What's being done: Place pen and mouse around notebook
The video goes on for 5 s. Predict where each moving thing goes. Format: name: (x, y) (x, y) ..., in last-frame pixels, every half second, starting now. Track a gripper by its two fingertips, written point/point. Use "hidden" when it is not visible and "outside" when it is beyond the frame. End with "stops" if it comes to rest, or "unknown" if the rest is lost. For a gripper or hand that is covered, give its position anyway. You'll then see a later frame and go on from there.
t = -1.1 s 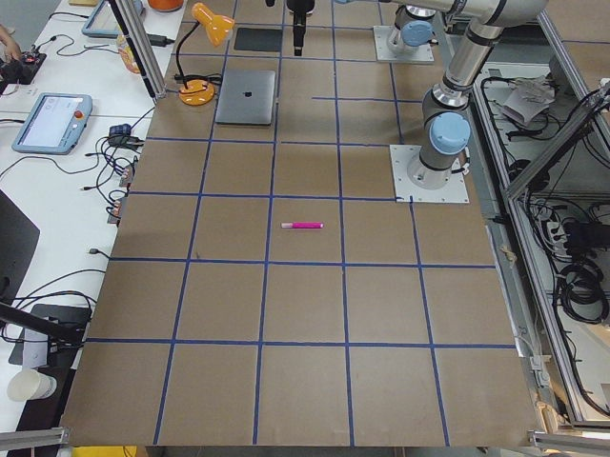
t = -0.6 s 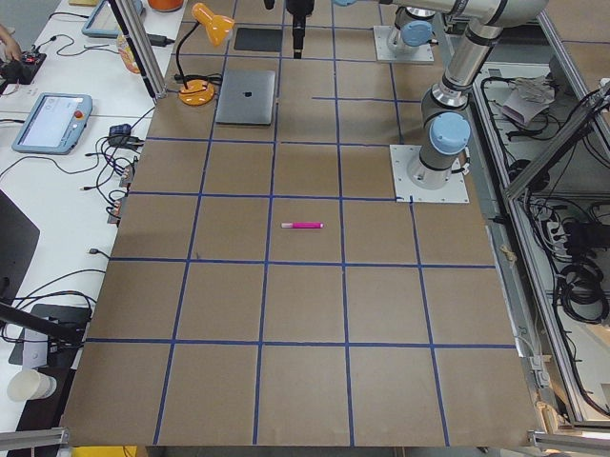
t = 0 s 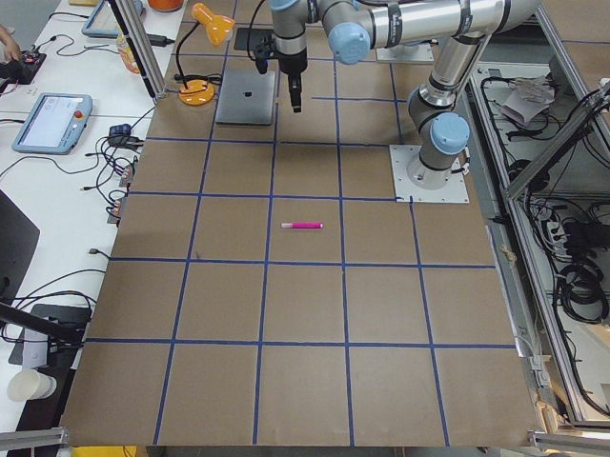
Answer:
pink pen: (302, 226) (302, 226) (302, 226) (302, 226) (302, 226) (304, 208) (305, 188) (305, 154) (305, 128) (306, 115) (307, 101)
white computer mouse: hidden (301, 9) (301, 9) (301, 9) (301, 9) (301, 9) (301, 9) (301, 9) (296, 9) (286, 10) (276, 10)
left gripper: outside outside outside outside (293, 11)/(293, 6) (294, 12)/(294, 6) (295, 13)/(295, 7) (295, 13)/(295, 7) (291, 14)/(291, 7) (281, 14)/(281, 8) (272, 15)/(272, 8)
right gripper: (296, 111)/(296, 102) (296, 181)/(296, 170) (296, 201)/(296, 190) (297, 214)/(297, 205) (298, 227)/(298, 220) (302, 213)/(300, 206) (305, 193)/(302, 187) (306, 158)/(301, 154) (307, 131)/(301, 128) (308, 117)/(302, 115) (309, 102)/(304, 102)

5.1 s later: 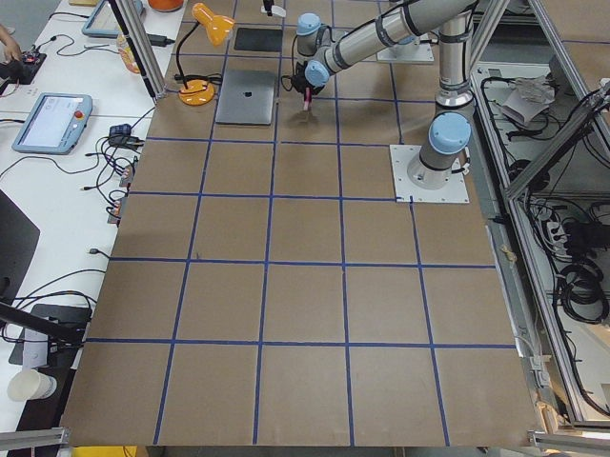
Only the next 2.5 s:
white computer mouse: (274, 10) (255, 23) (254, 33) stops
left gripper: (270, 15)/(270, 9) (252, 26)/(252, 20) (250, 37)/(250, 30) outside outside outside
right gripper: (310, 99)/(304, 99) (310, 97)/(304, 97) (312, 99)/(303, 98) (313, 90)/(305, 90) (314, 79)/(308, 79) (314, 69)/(310, 68)

